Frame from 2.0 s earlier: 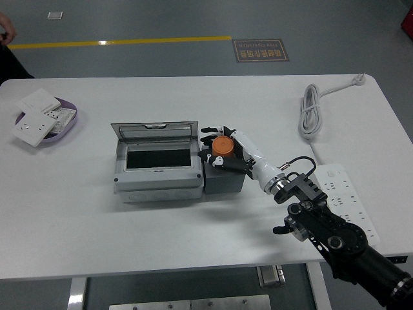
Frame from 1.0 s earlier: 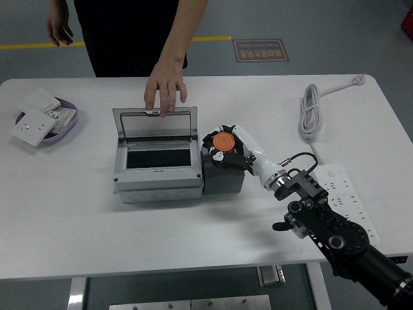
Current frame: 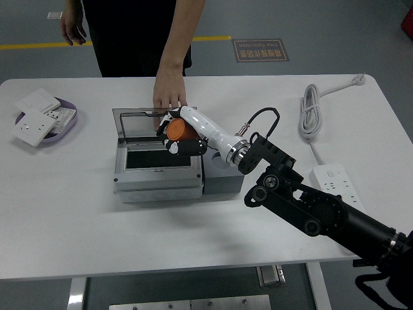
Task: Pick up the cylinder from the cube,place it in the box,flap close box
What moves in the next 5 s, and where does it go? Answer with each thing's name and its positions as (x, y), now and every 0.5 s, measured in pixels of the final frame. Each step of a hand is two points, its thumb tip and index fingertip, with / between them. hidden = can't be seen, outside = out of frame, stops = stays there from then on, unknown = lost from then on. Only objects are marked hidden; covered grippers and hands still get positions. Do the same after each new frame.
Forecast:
orange cylinder: (185, 136) (177, 141) (181, 143) (182, 143) (167, 152) (147, 161) (142, 163) stops
black and white robot hand: (165, 141)/(157, 132) (155, 148)/(149, 140) (161, 150)/(157, 141) (160, 148)/(156, 140) (149, 147)/(151, 133) (144, 144)/(149, 129) (160, 99)/(165, 84) (168, 94)/(172, 81) (161, 110)/(164, 96) (161, 120)/(165, 107) (152, 137)/(155, 122)
human hand on the left: (86, 36)/(83, 44) (89, 38)/(87, 41) (90, 45)/(90, 50) stops

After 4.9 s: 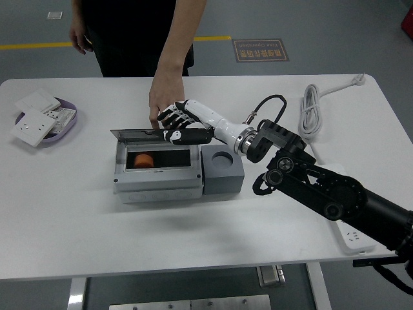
black and white robot hand: (154, 133)/(157, 119) (147, 149)/(149, 134) (153, 150)/(155, 135) (180, 128)/(181, 116) (232, 126)/(231, 115) (272, 123)/(270, 112) (277, 118)/(276, 107) (281, 111)/(281, 101) (286, 109)/(286, 97) (288, 108)/(288, 96) (288, 108)/(290, 96)
human hand on the left: (92, 45)/(92, 51) (73, 39)/(72, 44) (34, 34)/(34, 39) outside outside outside outside outside outside outside outside
human hand on the right: (152, 121)/(157, 132) (150, 119)/(154, 130) (142, 112)/(154, 125) outside outside outside outside outside outside outside outside

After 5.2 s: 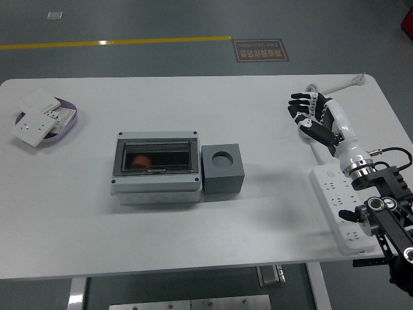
orange cylinder: (141, 164) (141, 164) (141, 164) (141, 164) (141, 164) (141, 164) (141, 164) (141, 164) (149, 164) (174, 160) (210, 150)
black and white robot hand: (289, 108)/(291, 96) (288, 107)/(289, 94) (283, 107)/(285, 92) (281, 107)/(285, 89) (284, 106)/(289, 87) (290, 103)/(297, 86) (288, 104)/(293, 87) (289, 105)/(291, 91) (295, 105)/(296, 93) (300, 104)/(300, 91) (301, 103)/(301, 90)
human hand on the left: outside outside outside outside outside outside (64, 31)/(61, 39) (78, 33)/(75, 40) (96, 24)/(93, 31) (99, 22)/(96, 30) (92, 28)/(88, 36)
human hand on the right: outside outside outside outside outside (138, 132)/(143, 162) (145, 152)/(140, 174) (141, 135)/(135, 139) (141, 160)/(132, 164) (163, 152)/(159, 169) (202, 132)/(224, 175)

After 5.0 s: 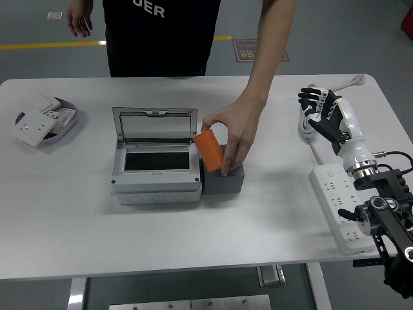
orange cylinder: (210, 150) (223, 152) (226, 136) stops
grey cube with round recess: (223, 169) (223, 169) (225, 154) stops
black and white robot hand: (301, 103)/(301, 90) (301, 103)/(301, 90) (299, 105)/(298, 92) (294, 107)/(293, 94) (275, 109)/(274, 97) (246, 114)/(248, 98) (223, 120)/(224, 101) (213, 124)/(213, 106) (210, 129)/(211, 111) (209, 132)/(210, 115) (208, 134)/(208, 119)
human hand on the left: (92, 28)/(88, 36) (80, 34)/(77, 42) (75, 37)/(73, 45) outside outside outside outside outside outside outside (102, 45)/(97, 50)
human hand on the right: (202, 132)/(224, 175) (225, 136)/(228, 179) (169, 110)/(185, 139) (31, 85)/(39, 89) outside outside outside outside (108, 72)/(112, 78) (129, 91)/(128, 99) (162, 123)/(154, 133)

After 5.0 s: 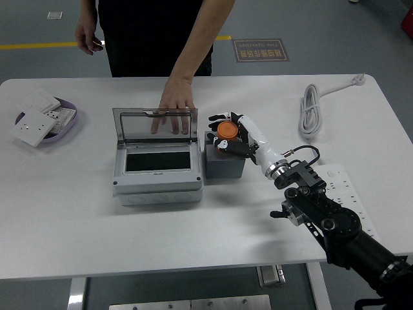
orange cylinder: (226, 138) (226, 138) (228, 134) (217, 119) (183, 133) (169, 148) (172, 156) hidden hidden hidden hidden
black and white robot hand: (208, 134)/(208, 119) (216, 138)/(208, 123) (218, 130)/(211, 120) (205, 119)/(196, 109) (164, 138)/(155, 128) (150, 157)/(142, 145) (156, 166)/(148, 150) (150, 171)/(143, 148) (143, 153)/(139, 122) (158, 118)/(160, 87) (177, 122)/(180, 94)
human hand on the left: (102, 45)/(97, 50) (99, 43)/(95, 48) (92, 55)/(90, 62) (91, 60)/(88, 66) (95, 60)/(90, 67) (96, 60)/(93, 66) (96, 61)/(93, 68) (97, 62)/(93, 69) stops

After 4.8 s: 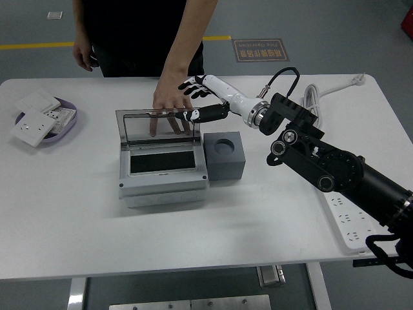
black and white robot hand: (175, 116)/(178, 88) (181, 131)/(183, 104) (167, 148)/(166, 119) (156, 160)/(153, 131) (153, 172)/(152, 145) (199, 132)/(199, 108) (237, 105)/(242, 85) (244, 107)/(249, 89) (253, 117)/(259, 99) (252, 116)/(257, 99) (257, 114)/(261, 98)
human hand on the left: (97, 64)/(92, 70) (97, 64)/(92, 70) (96, 61)/(92, 68) (99, 49)/(97, 55) (63, 42)/(62, 47) outside outside outside outside outside outside

